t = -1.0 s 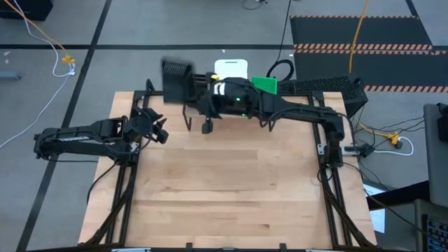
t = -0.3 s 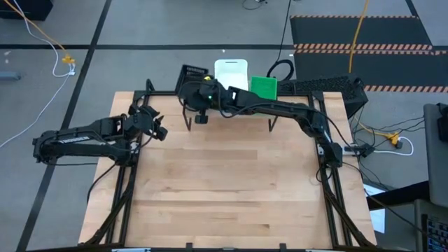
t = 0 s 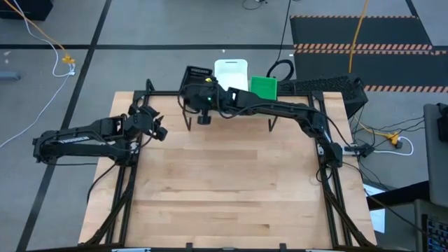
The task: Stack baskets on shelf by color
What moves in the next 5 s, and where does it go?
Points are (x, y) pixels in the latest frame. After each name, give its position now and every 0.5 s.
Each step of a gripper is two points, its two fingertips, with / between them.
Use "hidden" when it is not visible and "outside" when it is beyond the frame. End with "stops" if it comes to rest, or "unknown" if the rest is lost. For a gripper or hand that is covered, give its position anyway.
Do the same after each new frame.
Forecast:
robot's left gripper: (160, 113)/(163, 116) (159, 114)/(163, 117) (159, 114)/(163, 117) (173, 119)/(176, 122) (187, 130)/(189, 134) (183, 132)/(184, 137) (175, 130)/(176, 135) (174, 135)/(174, 139) stops
robot's right gripper: (194, 96)/(194, 96) (197, 99)/(197, 98) (198, 100)/(199, 92) (215, 147)/(215, 140) (268, 156)/(267, 150) (279, 156)/(278, 150) (283, 155)/(282, 150) stops

